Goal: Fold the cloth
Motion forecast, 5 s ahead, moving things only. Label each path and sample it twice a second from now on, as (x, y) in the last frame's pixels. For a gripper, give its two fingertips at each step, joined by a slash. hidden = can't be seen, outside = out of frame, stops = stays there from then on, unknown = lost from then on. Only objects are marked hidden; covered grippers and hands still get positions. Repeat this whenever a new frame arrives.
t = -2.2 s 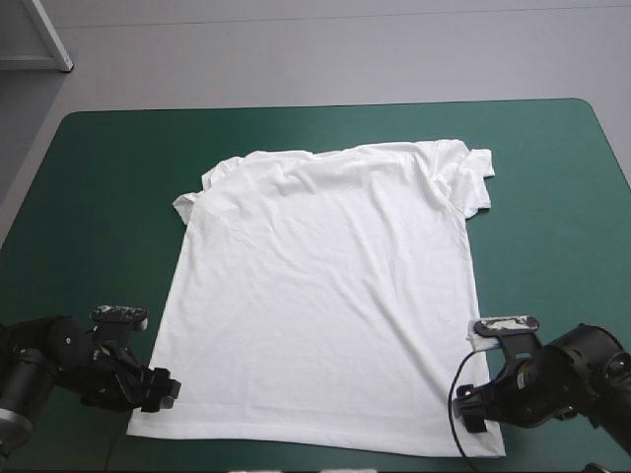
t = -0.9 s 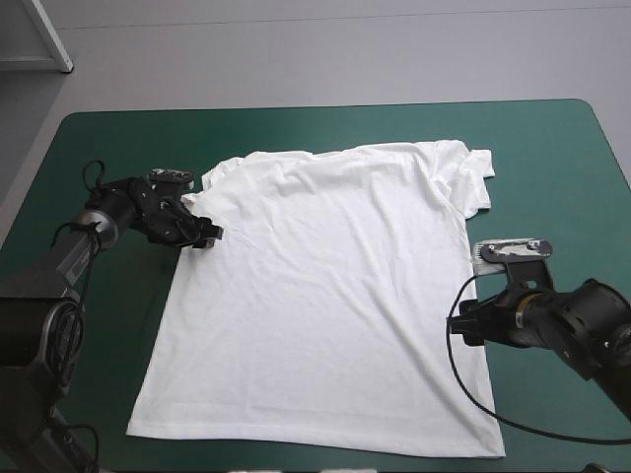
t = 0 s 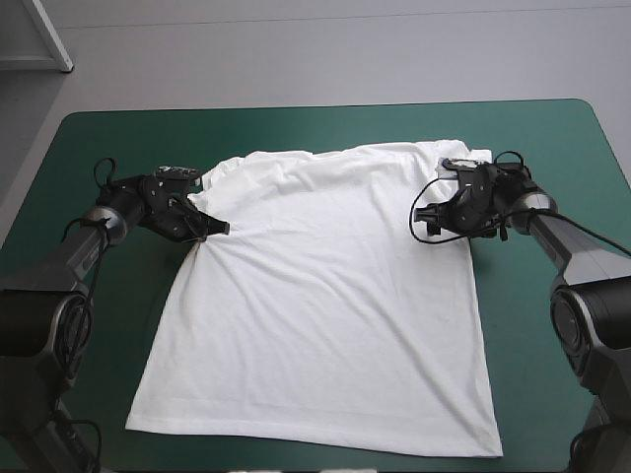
white T-shirt: (324, 295) (322, 291) (321, 231) (317, 169) (310, 169) (311, 125) (318, 163) (318, 204) (321, 283) (323, 296) (323, 296)
left gripper: (206, 235)/(205, 238) (204, 230)/(203, 234) (163, 149)/(162, 154) (107, 114)/(106, 120) (138, 99)/(137, 104) (154, 83)/(152, 88) (177, 145)/(175, 149) (174, 237)/(172, 242) (167, 333)/(163, 341) (186, 298)/(178, 320) (164, 270)/(159, 292)
right gripper: (430, 212)/(433, 235) (443, 215)/(444, 220) (485, 152)/(486, 157) (531, 113)/(532, 119) (486, 82)/(487, 87) (469, 67)/(470, 72) (460, 149)/(462, 154) (468, 251)/(470, 256) (482, 336)/(485, 345) (460, 274)/(468, 300) (476, 262)/(483, 289)

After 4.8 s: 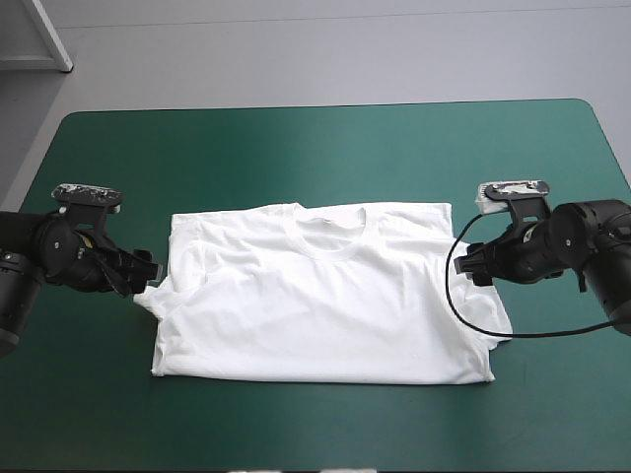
white T-shirt: (323, 296) (323, 296) (323, 296) (323, 296) (324, 295) (318, 295) (316, 296) (315, 296) (314, 296) (314, 296) (314, 285)
left gripper: (154, 262)/(149, 284) (180, 282)/(175, 305) (169, 279)/(164, 306) (165, 278)/(160, 306) (163, 278)/(158, 306) (166, 276)/(161, 305) (165, 287)/(160, 316) (163, 300)/(157, 329) (168, 323)/(162, 351) (178, 342)/(172, 365) (180, 323)/(174, 339)
right gripper: (471, 256)/(479, 285) (483, 272)/(490, 297) (478, 280)/(486, 302) (481, 289)/(483, 298) (492, 272)/(493, 277) (429, 281)/(430, 286) (421, 292)/(426, 306) (424, 303)/(434, 328) (437, 328)/(449, 359) (447, 350)/(457, 382) (444, 331)/(453, 357)

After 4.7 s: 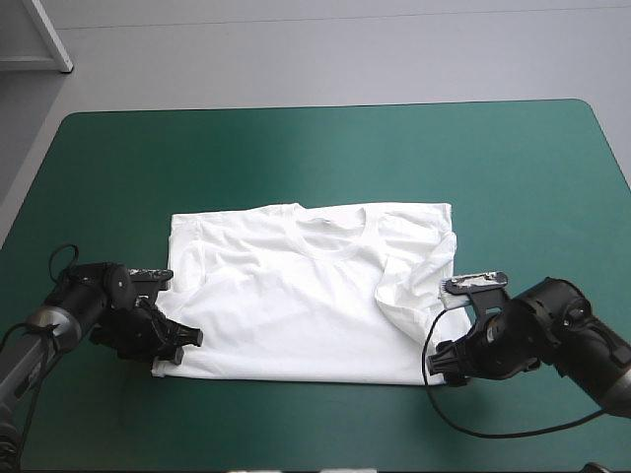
white T-shirt: (314, 296) (314, 274) (313, 253) (313, 232) (314, 231) (314, 233) (314, 233) (314, 233) (314, 233) (311, 230) (303, 223)
left gripper: (181, 345)/(175, 364) (178, 302)/(173, 315) (175, 259)/(171, 267) (172, 216)/(170, 220) (191, 208)/(189, 212) (205, 201)/(202, 210) (218, 170)/(215, 186) (252, 195)/(249, 207) (286, 220)/(284, 227) (310, 237)/(308, 241) (310, 237)/(308, 241)
right gripper: (445, 354)/(456, 384) (443, 310)/(451, 332) (442, 265)/(446, 279) (440, 222)/(441, 227) (428, 210)/(430, 218) (416, 202)/(420, 221) (422, 189)/(426, 212) (425, 197)/(427, 220) (428, 204)/(427, 229) (424, 204)/(423, 226) (407, 188)/(407, 198)

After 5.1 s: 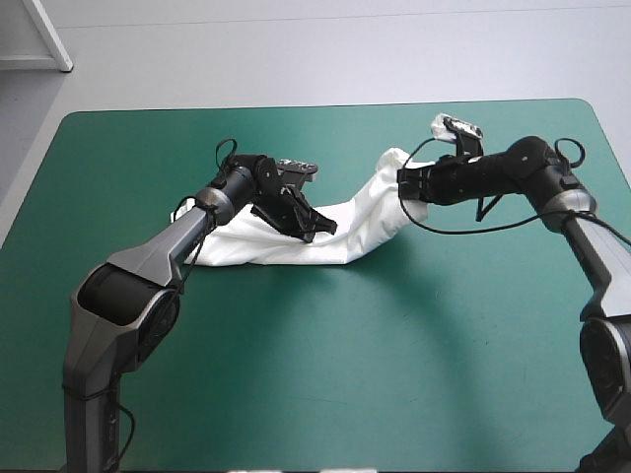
white T-shirt: (301, 221) (277, 217) (263, 220) (237, 228) (220, 244) (220, 244) (220, 245) (240, 235) (330, 197) (424, 177) (440, 180)
left gripper: (310, 237)/(308, 241) (292, 235)/(289, 239) (217, 251)/(215, 255) (164, 353)/(161, 359) (158, 358)/(156, 364) stops
right gripper: (402, 183)/(402, 190) (347, 168)/(348, 175) (304, 184)/(305, 190) (211, 209)/(213, 215) (214, 194)/(224, 217) (268, 178)/(273, 201) (277, 223)/(276, 244) (300, 225)/(301, 231) (386, 180)/(387, 185) (482, 168)/(482, 178) (494, 159)/(492, 181)

